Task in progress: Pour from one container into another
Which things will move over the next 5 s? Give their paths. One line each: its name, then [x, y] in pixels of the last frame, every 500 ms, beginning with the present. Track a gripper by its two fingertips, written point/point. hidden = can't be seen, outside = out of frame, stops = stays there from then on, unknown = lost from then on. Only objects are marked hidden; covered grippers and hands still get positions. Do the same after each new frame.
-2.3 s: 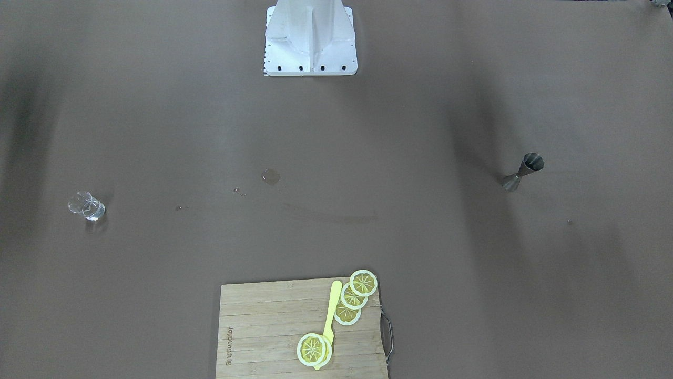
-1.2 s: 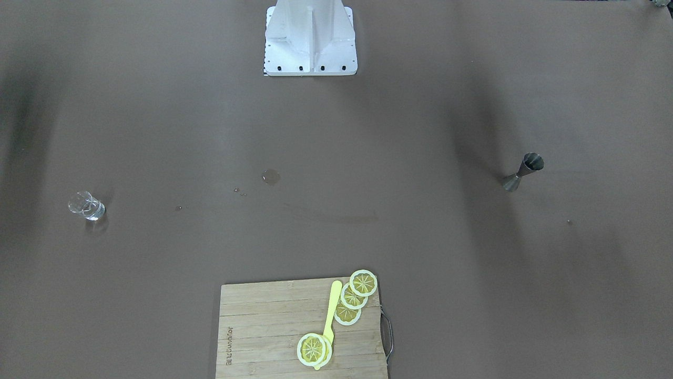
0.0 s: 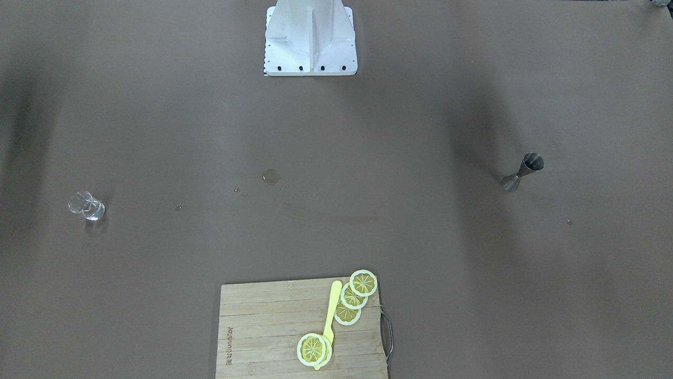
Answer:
robot's left gripper: outside outside outside outside/[656, 166] [640, 182]/[596, 177] [617, 172]/[573, 169] [602, 153]/[558, 151] [580, 148]/[539, 145] [552, 146]/[514, 144] [541, 154]/[505, 151] [540, 158]/[505, 155]
robot's right gripper: outside outside outside outside outside outside outside outside [18, 149]/outside [42, 158]/[9, 190] [56, 171]/[22, 203]

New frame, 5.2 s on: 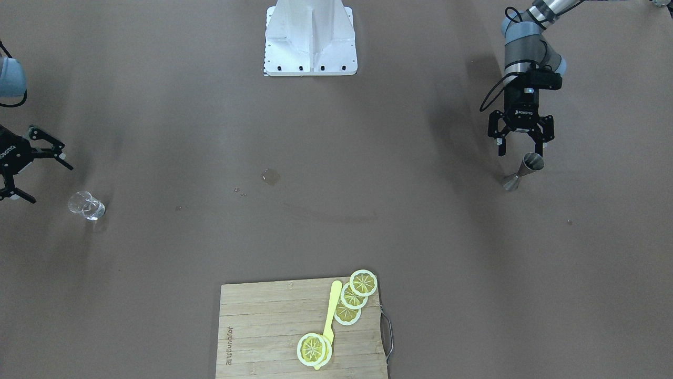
robot's left gripper: [538, 160]/[504, 157] [540, 163]/[507, 161] [540, 168]/[507, 166] [541, 174]/[508, 173] [541, 180]/[508, 179] [541, 181]/[510, 181] [536, 184]/[516, 184] [535, 185]/[515, 184] [532, 185]/[514, 185] [527, 186]/[519, 186] [526, 185]/[518, 185]
robot's right gripper: [70, 170]/[35, 200] [83, 174]/[46, 199] [97, 175]/[61, 199] [98, 179]/[64, 204] [101, 186]/[64, 211] [100, 187]/[63, 213] [101, 191]/[64, 217] [102, 197]/[66, 223] [107, 198]/[73, 223] [109, 198]/[77, 223] [108, 201]/[79, 222]

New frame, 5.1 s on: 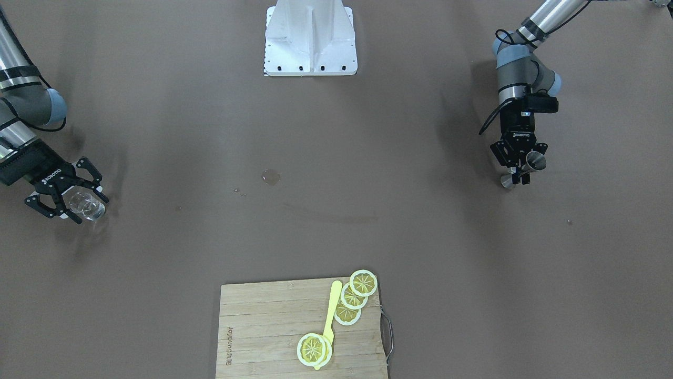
small clear glass: [87, 206] [83, 206] [78, 205] [76, 204] [84, 204] [92, 203] [116, 203] [142, 201] [164, 196] [186, 191] [212, 180]
metal double-cone jigger: [524, 169] [506, 161] [489, 153] [470, 146] [448, 139] [427, 133] [393, 132] [362, 139] [345, 157] [327, 175] [313, 188]
robot's left gripper: [525, 185]/[518, 185] [512, 183]/[505, 182] [487, 174]/[480, 172] [465, 162]/[457, 160] [449, 153]/[441, 150] [421, 151]/[414, 146] [385, 152]/[379, 147] [356, 156]/[351, 150] [343, 185]/[340, 178] [330, 196]/[328, 188] [312, 202]/[310, 194]
robot's right gripper: [107, 202]/[81, 222] [104, 207]/[86, 220] [103, 203]/[85, 217] [91, 207]/[73, 223] [87, 217]/[67, 235] [112, 202]/[94, 222] [142, 202]/[125, 223] [160, 199]/[144, 220] [177, 189]/[162, 211] [196, 187]/[182, 209] [232, 178]/[219, 200]

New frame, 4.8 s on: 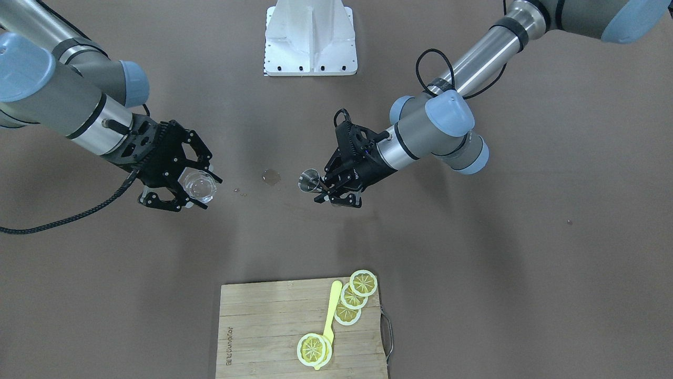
small clear glass: [201, 187] [233, 167] [255, 164] [262, 163] [265, 163] [268, 163] [272, 161] stops
metal double-cone jigger: [316, 186] [308, 191] [299, 192] stops
robot's left gripper: [316, 201]/[315, 193] [307, 205]/[306, 197] [296, 206]/[295, 199] [286, 204]/[285, 196] [288, 202]/[287, 194] stops
robot's right gripper: [220, 184]/[207, 206] [250, 165]/[238, 187] [270, 163]/[259, 184] [272, 164]/[262, 184] [271, 163]/[261, 183] [273, 160]/[264, 180] [276, 159]/[268, 180] [282, 156]/[274, 177] [280, 159]/[272, 180] [277, 159]/[269, 181] [282, 163]/[274, 184]

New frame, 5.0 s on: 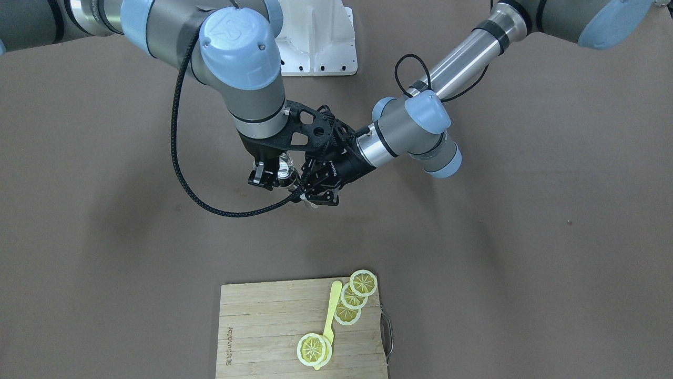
small clear glass: [276, 164] [272, 164] [268, 164] [269, 166] [268, 166] [267, 166] [265, 165] [257, 162] [250, 159] [221, 159] [166, 162]
metal double-cone jigger: [298, 187] [298, 187] [298, 187] [298, 187] [298, 187] [298, 187] [298, 187] [298, 187] [298, 187] [307, 185] [327, 179]
robot's left gripper: [291, 200]/[290, 193] [291, 200]/[290, 193] [291, 201]/[290, 193] [291, 201]/[290, 194] [292, 201]/[290, 194] [291, 201]/[290, 194] [291, 201]/[290, 194] [291, 201]/[290, 194] [291, 202]/[290, 195] [291, 200]/[290, 192] [310, 196]/[308, 188]
robot's right gripper: [282, 162]/[274, 184] [278, 161]/[271, 182] [275, 157]/[268, 178] [277, 158]/[270, 180] [274, 158]/[268, 180] [275, 159]/[268, 181] [272, 158]/[266, 180] [263, 155]/[258, 176] [264, 160]/[259, 181] [232, 161]/[225, 183] [178, 166]/[167, 187]

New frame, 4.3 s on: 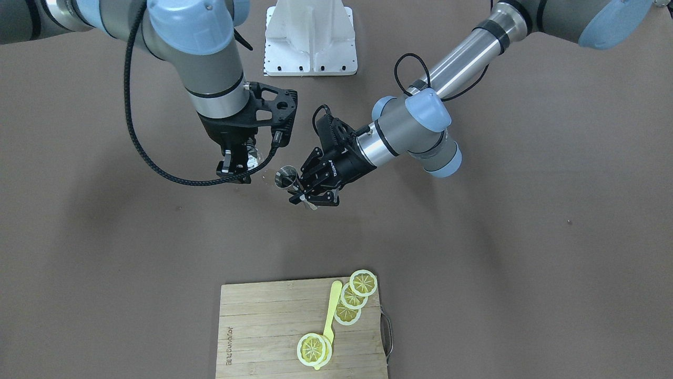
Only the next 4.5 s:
small clear glass: [246, 158] [191, 161] [136, 163] [87, 167] [46, 173] [22, 181] [11, 180] [12, 185] [19, 193] [27, 200]
metal double-cone jigger: [298, 187] [318, 181] [340, 175] [390, 166] [436, 156] [480, 149] [526, 150] [546, 152] [553, 154] [559, 156]
robot's left gripper: [291, 201]/[290, 194] [296, 199]/[295, 191] [334, 191]/[331, 183] [384, 187]/[379, 180] [428, 174]/[421, 168] [472, 169]/[463, 165] [526, 172]/[516, 170] [555, 165]/[546, 164] [559, 168]/[550, 167] [561, 172]/[553, 171]
robot's right gripper: [250, 160]/[245, 181] [202, 166]/[193, 187] [153, 164]/[140, 184] [105, 160]/[89, 178] [64, 174]/[48, 192] [41, 179]/[23, 195] [29, 177]/[11, 192] [24, 180]/[5, 195] [28, 189]/[9, 204] [40, 199]/[22, 215]

